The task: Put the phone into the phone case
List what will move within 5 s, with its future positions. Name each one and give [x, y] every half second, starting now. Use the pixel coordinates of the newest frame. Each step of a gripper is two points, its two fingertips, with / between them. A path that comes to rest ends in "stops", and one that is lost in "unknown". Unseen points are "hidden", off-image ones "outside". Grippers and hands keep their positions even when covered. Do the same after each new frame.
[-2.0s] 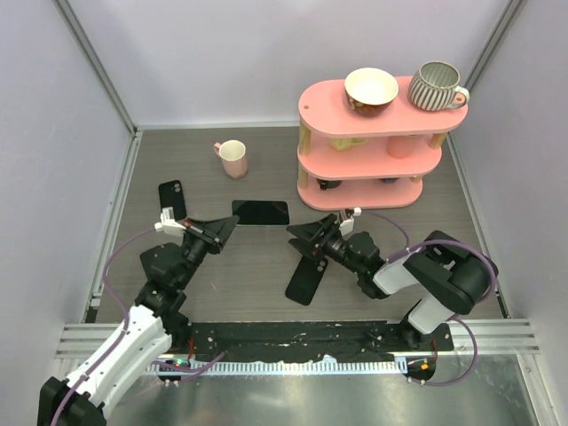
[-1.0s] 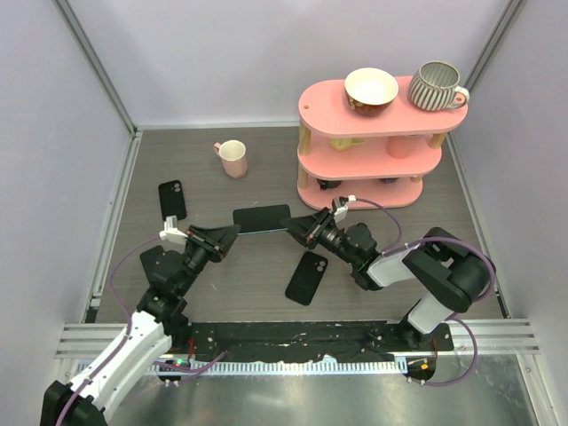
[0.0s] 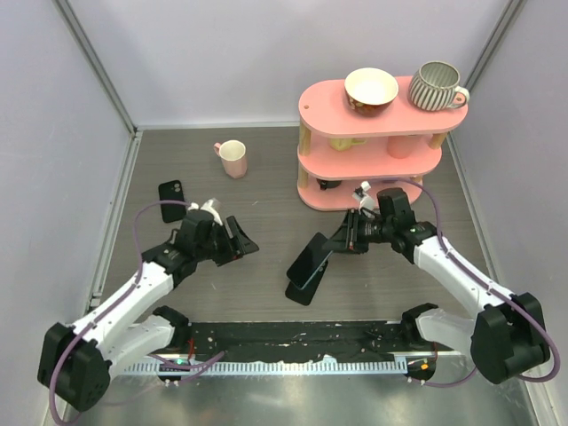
black phone with teal edge: [310, 260] [315, 278] [309, 278] [307, 280] [309, 281] [312, 280] [313, 281] [308, 278] [305, 275] [303, 275] [299, 274]
robot's left gripper: [243, 254]/[257, 247] [263, 259]/[277, 255] [275, 269]/[287, 264] [280, 279]/[292, 274] [285, 289]/[295, 284] [290, 290]/[299, 285] [293, 288]/[303, 284] [293, 281]/[304, 277] [288, 282]/[297, 277] [280, 276]/[292, 271] [283, 270]/[292, 267]
robot's right gripper: [323, 248]/[326, 249] [328, 262]/[331, 264] [322, 262]/[324, 264] [318, 263]/[320, 264] [322, 265]/[327, 268] [326, 251]/[338, 259] [327, 264]/[338, 271] [317, 268]/[325, 274] [308, 260]/[317, 264] [309, 266]/[312, 267] [307, 266]/[317, 270]

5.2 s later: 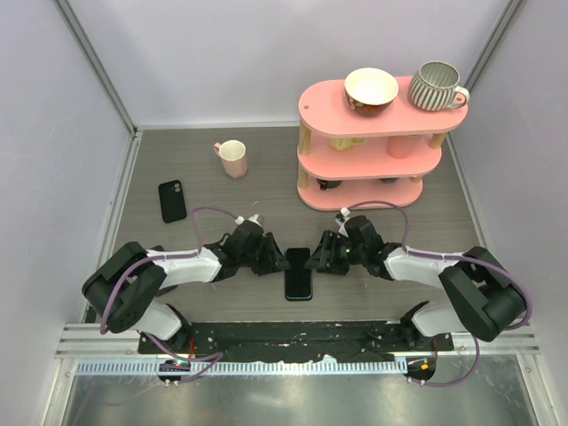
black phone with teal edge: [298, 274] [302, 273] [304, 270] [306, 269] [306, 263] [302, 251] [298, 244] [296, 251] [296, 256] [296, 251] [297, 250]
larger black phone case: [298, 274] [302, 273] [304, 270] [306, 269] [306, 263] [302, 251] [298, 244] [296, 251] [296, 256] [296, 251] [297, 250]
robot's left gripper: [282, 268]/[289, 265] [289, 270]/[293, 268] [288, 272]/[292, 270] [291, 273]/[295, 271] [292, 272]/[296, 270] [269, 236]/[280, 231] [278, 235]/[283, 232] [281, 237]/[282, 236] [285, 243]/[286, 243] [283, 249]/[288, 249] [295, 254]/[297, 254]
robot's right gripper: [306, 265]/[318, 270] [303, 264]/[317, 266] [301, 248]/[309, 255] [302, 260]/[311, 265] [309, 265]/[311, 266] [306, 245]/[307, 245] [302, 241]/[302, 241] [300, 248]/[300, 248] [295, 248]/[295, 249] [295, 241]/[295, 241] [298, 235]/[298, 233]

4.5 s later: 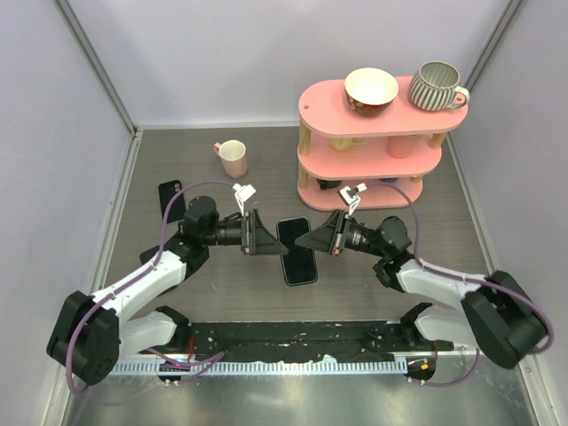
black phone with teal edge: [296, 251] [297, 250] [297, 249] [298, 250] [298, 252] [299, 255] [301, 268] [300, 269] [301, 269] [299, 265] [300, 263]
larger black phone case: [296, 251] [297, 250] [297, 249] [298, 250] [298, 252] [299, 255] [301, 268] [300, 269] [301, 269] [299, 265] [300, 263]
robot's left gripper: [283, 249]/[288, 249] [296, 254]/[297, 255] [298, 254]/[299, 255] [297, 262]/[297, 263] [297, 264]/[297, 265] [289, 252]/[291, 257] [290, 245]/[292, 250] [291, 246]/[291, 246] [279, 239]/[292, 245] [225, 215]/[255, 218] [210, 219]/[242, 221]
robot's right gripper: [296, 240]/[296, 240] [298, 235]/[298, 233] [296, 230]/[297, 228] [297, 228]/[297, 228] [297, 231]/[298, 230] [299, 236]/[299, 235] [299, 247]/[299, 246] [298, 248]/[299, 247] [299, 250]/[300, 249] [301, 248]/[304, 248] [301, 244]/[305, 245]

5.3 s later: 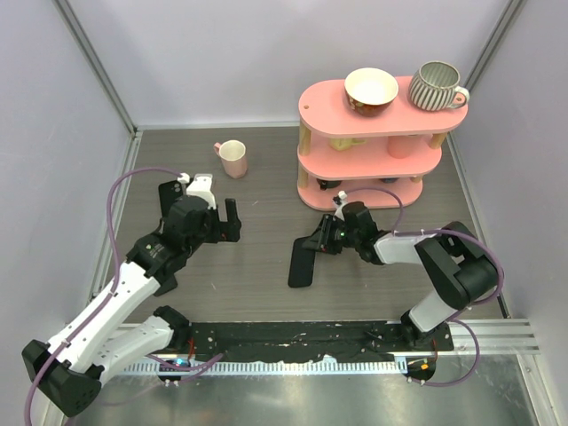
smaller black phone case: [172, 201] [172, 201] [172, 201] [172, 201] [172, 201] [180, 204] [195, 212] [210, 229] [226, 246] stops
robot's left gripper: [208, 221]/[239, 222] [205, 223]/[237, 224] [183, 228]/[213, 218] [151, 223]/[168, 203] [153, 197]/[169, 186] [163, 202]/[167, 199] [190, 216]/[190, 216] [216, 248]/[216, 248] [165, 236]/[190, 219] [132, 273]/[151, 247] [148, 268]/[165, 243]
robot's right gripper: [304, 244]/[310, 246] [312, 242]/[320, 244] [320, 230]/[342, 231] [322, 241]/[343, 241] [322, 243]/[343, 241] [323, 244]/[343, 242] [323, 243]/[344, 241] [322, 242]/[343, 240] [323, 240]/[344, 237] stops

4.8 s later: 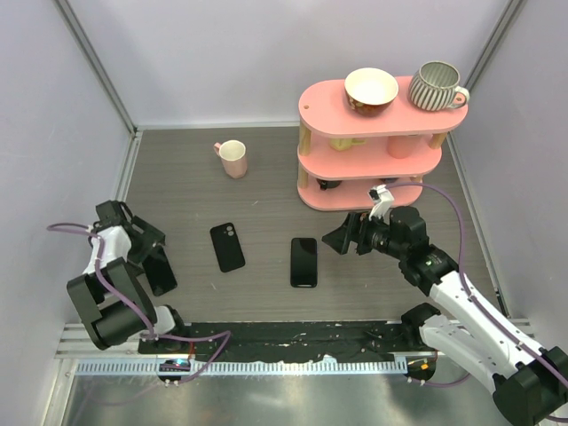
smaller black phone: [158, 270] [158, 270] [155, 272] [152, 273] [151, 272] [153, 265] [156, 262] [160, 258] [161, 256] stops
robot's left gripper: [144, 270]/[162, 245] [162, 256]/[182, 234] [131, 263]/[156, 244] [119, 271]/[140, 248] [132, 280]/[150, 255] [140, 272]/[157, 247] [144, 269]/[164, 245] [146, 258]/[170, 239] [144, 249]/[171, 237] [146, 248]/[175, 243] [156, 245]/[178, 242]

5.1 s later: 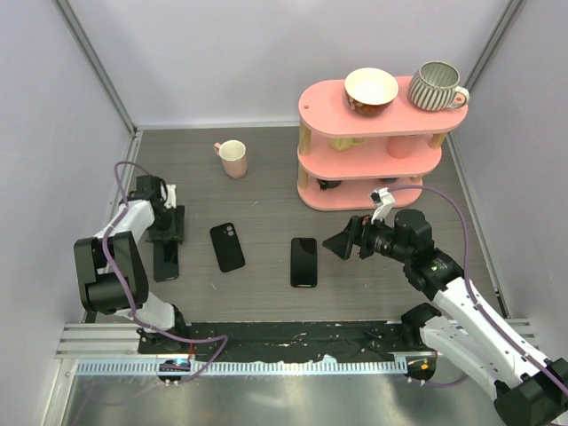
smaller black phone: [166, 256] [166, 256] [166, 256] [167, 256] [170, 252] [175, 244] [183, 242] [193, 242] [211, 242] [220, 239] [222, 237]
robot's left gripper: [164, 242]/[182, 241] [147, 239]/[178, 239] [151, 245]/[180, 247] [156, 254]/[183, 255] [160, 254]/[183, 255] [166, 239]/[188, 238] [174, 238]/[195, 234] [181, 240]/[202, 233] [200, 239]/[219, 231] [210, 239]/[229, 230] [221, 232]/[223, 231]

